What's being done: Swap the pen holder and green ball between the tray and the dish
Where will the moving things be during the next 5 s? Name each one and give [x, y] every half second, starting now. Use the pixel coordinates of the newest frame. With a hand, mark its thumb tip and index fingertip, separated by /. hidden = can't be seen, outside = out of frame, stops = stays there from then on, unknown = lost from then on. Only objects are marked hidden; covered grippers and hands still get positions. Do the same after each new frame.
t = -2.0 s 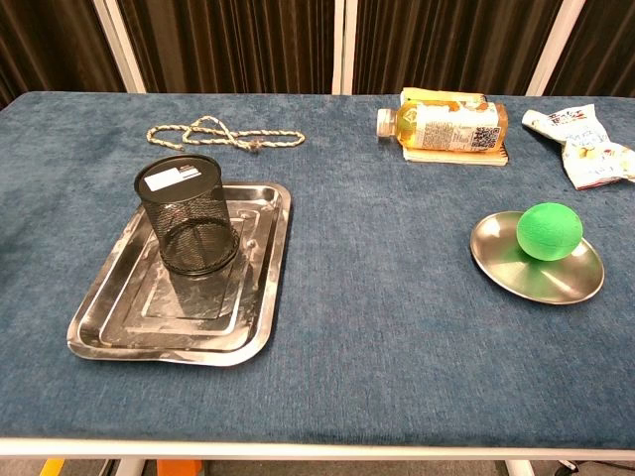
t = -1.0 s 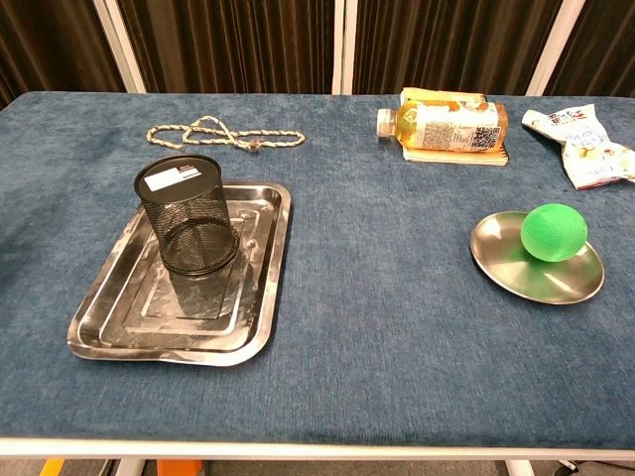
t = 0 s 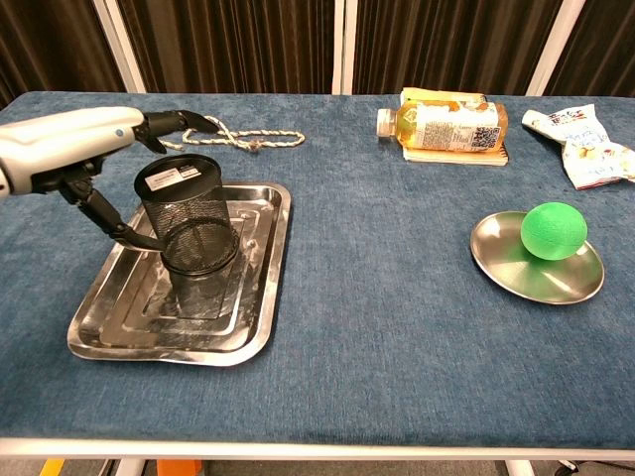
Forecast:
black mesh pen holder: [189, 213] [189, 214] [210, 196] [280, 159] [347, 163] [362, 180] [367, 180] stops
left robot hand: [163, 246]/[219, 129] [176, 247]/[230, 144] [198, 215]/[241, 145] [269, 178]/[313, 109] [339, 177]/[385, 114] [356, 190]/[400, 130] [333, 179]/[381, 106] [198, 169]/[233, 80] [10, 167]/[18, 58] outside outside
right robot hand: outside outside outside outside outside outside outside outside outside [570, 263]/[526, 165] [558, 259]/[520, 196]

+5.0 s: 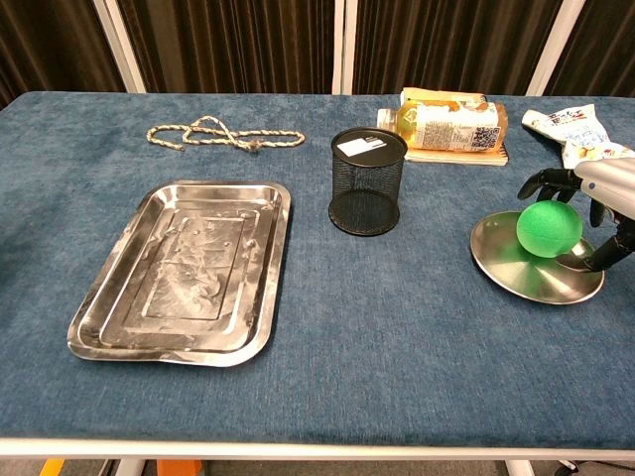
black mesh pen holder: [367, 180] [367, 180] [367, 180] [367, 180] [367, 180] [367, 180] [367, 180] [367, 180] [376, 155] [536, 156] [553, 210]
green ball: [549, 228] [540, 214] [436, 235] [381, 266] [386, 270] stops
right robot hand: [558, 259]/[520, 196] [545, 244]/[513, 190] [449, 269]/[406, 212] [392, 297]/[351, 244] [405, 311]/[337, 214] [423, 219]/[362, 92] [400, 195]/[343, 85] [383, 203]/[333, 115] [389, 168]/[352, 98] [562, 175]/[513, 90] [572, 228]/[527, 143]

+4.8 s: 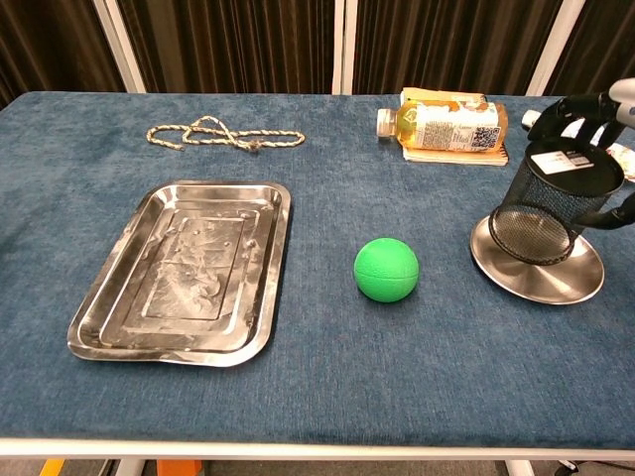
black mesh pen holder: [555, 200] [551, 224] [547, 224] stops
green ball: [386, 270] [386, 270] [386, 270] [386, 270] [386, 270] [386, 271] [385, 272] [302, 226] [217, 212] [193, 223] [190, 225]
left robot hand: outside outside outside [190, 254]/[243, 148] [339, 299]/[414, 206] [360, 329]/[430, 251] [378, 317]/[425, 259] [304, 264]/[337, 212] [223, 244]/[247, 193] [181, 242]/[207, 160] outside
right robot hand: [573, 220]/[530, 136] [570, 240]/[523, 154] outside outside outside outside outside outside outside outside outside

